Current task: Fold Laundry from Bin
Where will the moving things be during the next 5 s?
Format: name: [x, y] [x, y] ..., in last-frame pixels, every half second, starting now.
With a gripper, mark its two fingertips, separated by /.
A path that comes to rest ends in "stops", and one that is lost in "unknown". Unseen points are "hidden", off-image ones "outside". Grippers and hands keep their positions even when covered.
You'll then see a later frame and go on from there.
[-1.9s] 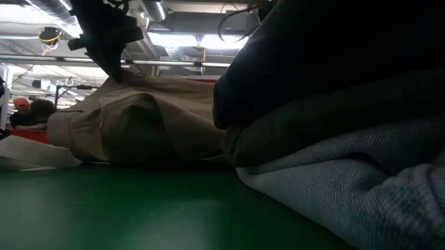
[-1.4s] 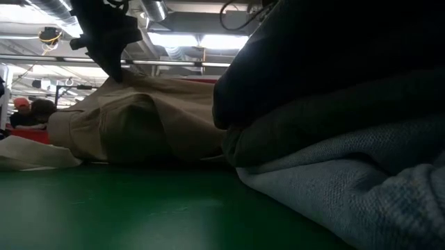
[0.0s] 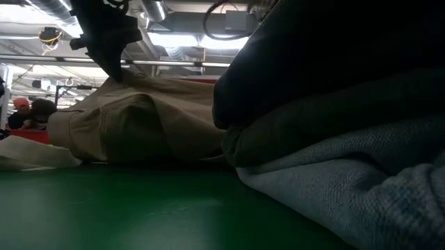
khaki trousers: [163, 119] [165, 119] [171, 116] [188, 90] [167, 69] [139, 73] [154, 105] [156, 114] stops
left gripper: [118, 83]/[121, 81] [119, 81]/[123, 80] [122, 72]/[126, 71] [138, 33]/[143, 31] outside outside [95, 67]/[100, 66] [106, 78]/[110, 77] [110, 70]/[114, 68] [111, 56]/[115, 53] [112, 55]/[116, 53]

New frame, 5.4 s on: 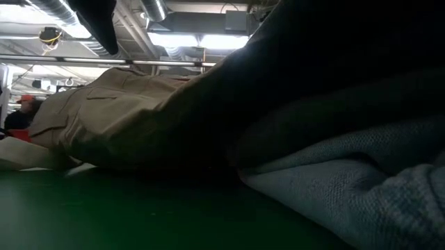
khaki trousers: [154, 117] [154, 117] [154, 117] [154, 117] [154, 117] [154, 117] [154, 119] [149, 122] [140, 116] [130, 76] [133, 77]
left gripper: [113, 55]/[117, 53] [112, 55]/[116, 53] [100, 42]/[106, 39] [56, 36]/[63, 34] [17, 77]/[27, 76] [8, 139]/[21, 136] [16, 152]/[27, 149] [25, 142]/[34, 138] [32, 133]/[40, 129] outside outside

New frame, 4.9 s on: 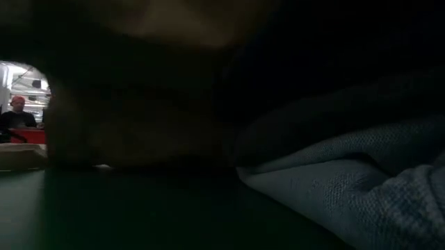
khaki trousers: [136, 76] [125, 80] [132, 84] [126, 84] [122, 85] [132, 91] [158, 102] [184, 114] [195, 118] stops

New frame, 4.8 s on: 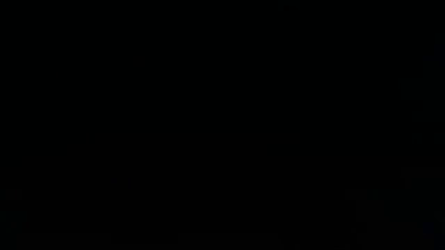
khaki trousers: [195, 118] [195, 118] [195, 118] [195, 118] [195, 118] [195, 118] [195, 118] [195, 118] [195, 118] [188, 119] [146, 122]

